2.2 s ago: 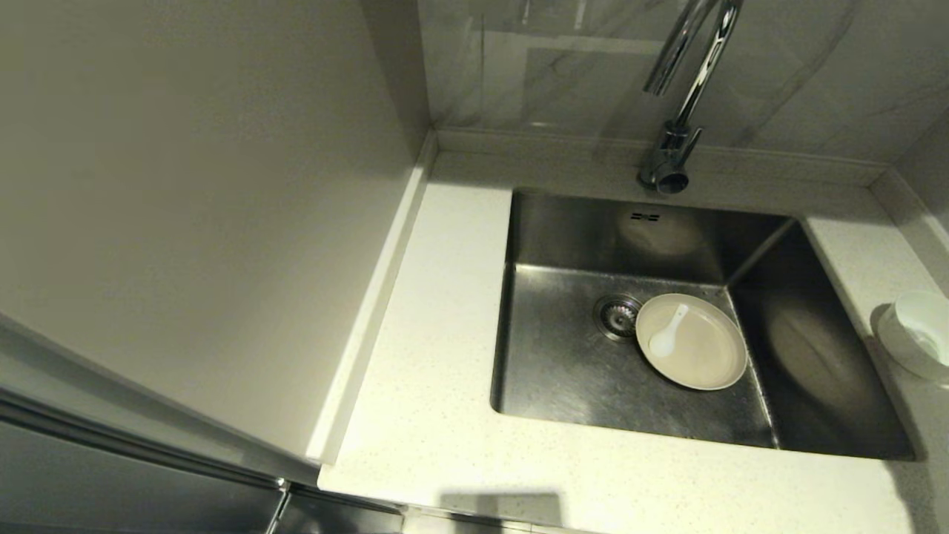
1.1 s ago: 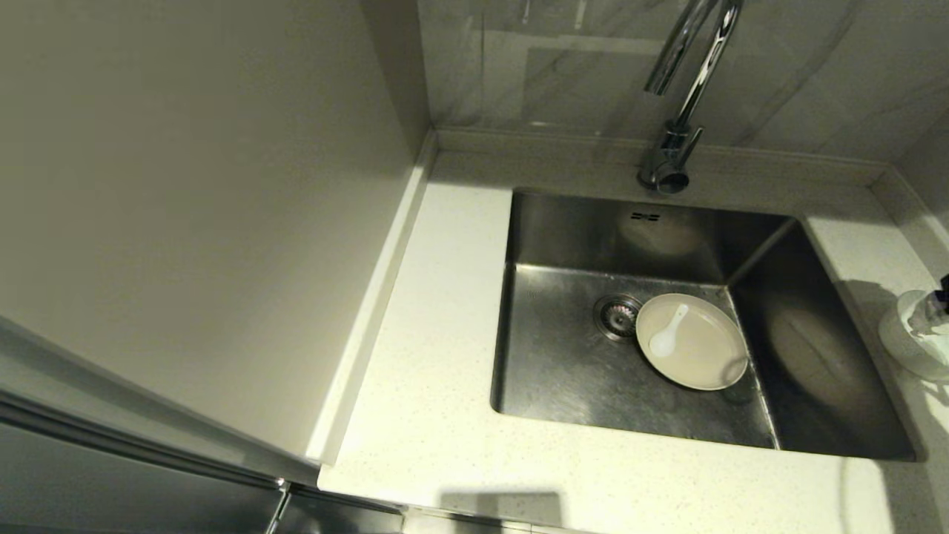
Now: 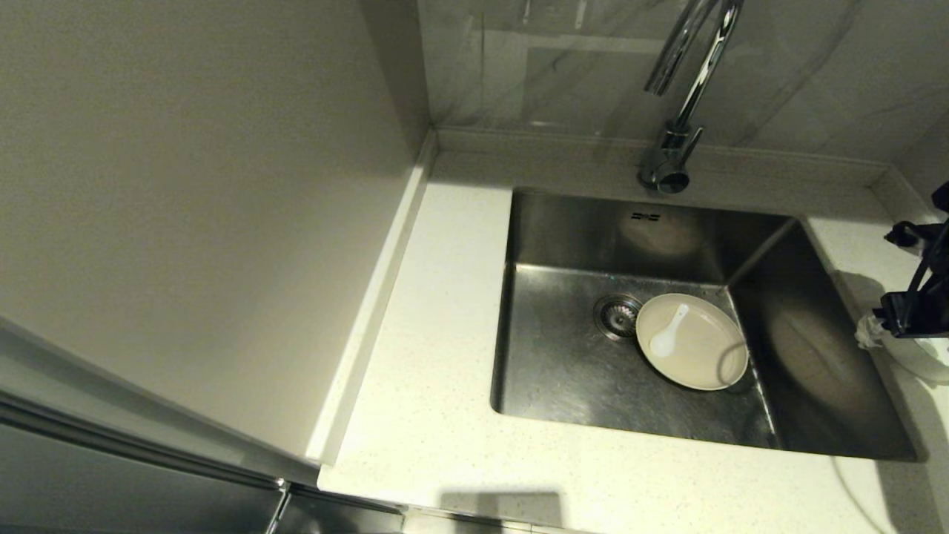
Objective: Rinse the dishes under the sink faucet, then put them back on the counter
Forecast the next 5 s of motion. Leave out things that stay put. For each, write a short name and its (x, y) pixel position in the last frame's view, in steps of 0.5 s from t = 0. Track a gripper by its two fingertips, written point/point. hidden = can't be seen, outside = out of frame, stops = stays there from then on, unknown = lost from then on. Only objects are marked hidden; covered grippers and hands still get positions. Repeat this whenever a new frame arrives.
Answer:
white bowl: (927, 338) (934, 339) (915, 331) (849, 310) (731, 311) (656, 311) (611, 310) (601, 320) hidden (670, 329) (655, 355)
robot's right gripper: (862, 339)/outside (878, 344)/(934, 344) (894, 313)/(896, 313) (793, 318)/(795, 317) (690, 315)/(691, 314) (607, 318)/(608, 317) (573, 319)/(574, 318) (565, 328)/(567, 328) (597, 290)/(599, 290) (631, 333)/(633, 333) (617, 360)/(619, 359)

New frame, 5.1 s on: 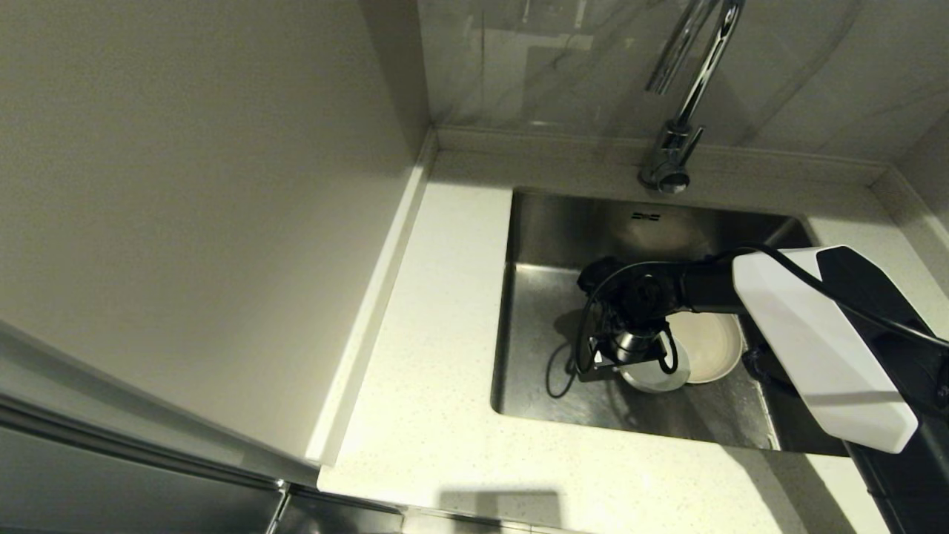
white bowl: (652, 359) (649, 359) (641, 366) (634, 374) (627, 382) stops
robot's right gripper: (616, 361)/(618, 361) (614, 359)/(615, 359) (603, 367)/(604, 366) (584, 374)/(614, 368) (621, 330)/(679, 321) (779, 234)/(822, 241) (739, 181)/(741, 182) (738, 110)/(738, 111) (719, 93)/(720, 94) (712, 112)/(712, 113) (699, 121)/(700, 122)

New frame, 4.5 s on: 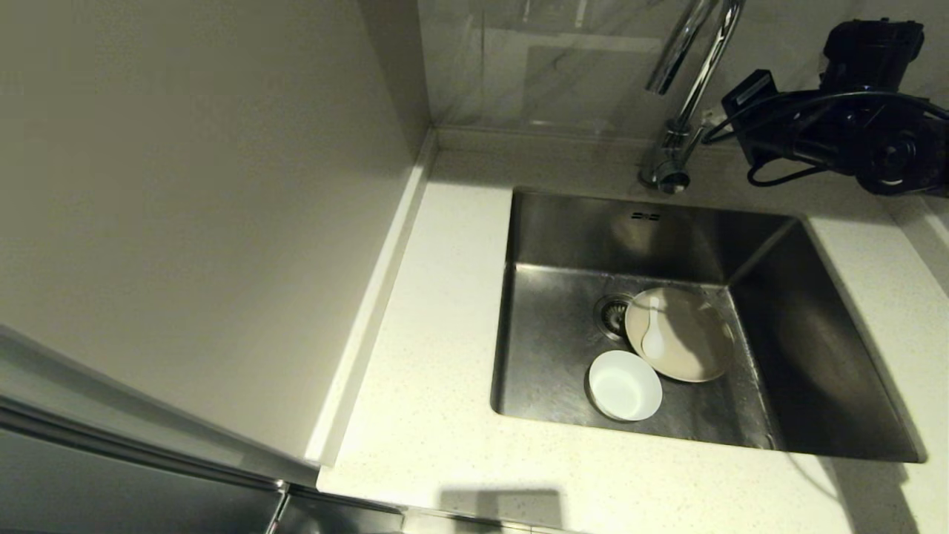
robot's right gripper: (712, 111)/(713, 112) (700, 121)/(701, 122) (699, 137)/(699, 138) (716, 142)/(717, 143) (829, 131)/(831, 132) outside outside stops

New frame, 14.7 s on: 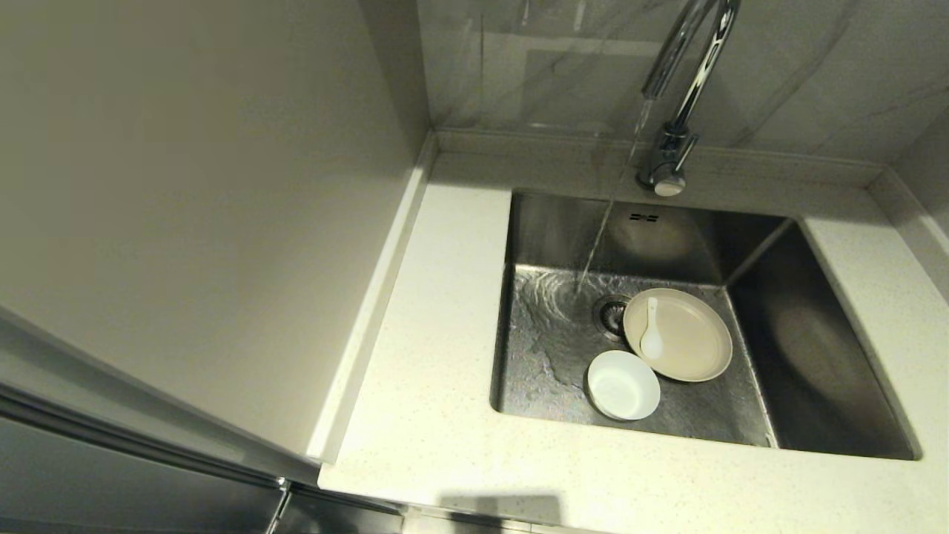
robot's right gripper: outside outside outside outside outside outside outside outside (897, 143)/(898, 145) (797, 143)/(798, 145) (755, 183)/(756, 184)

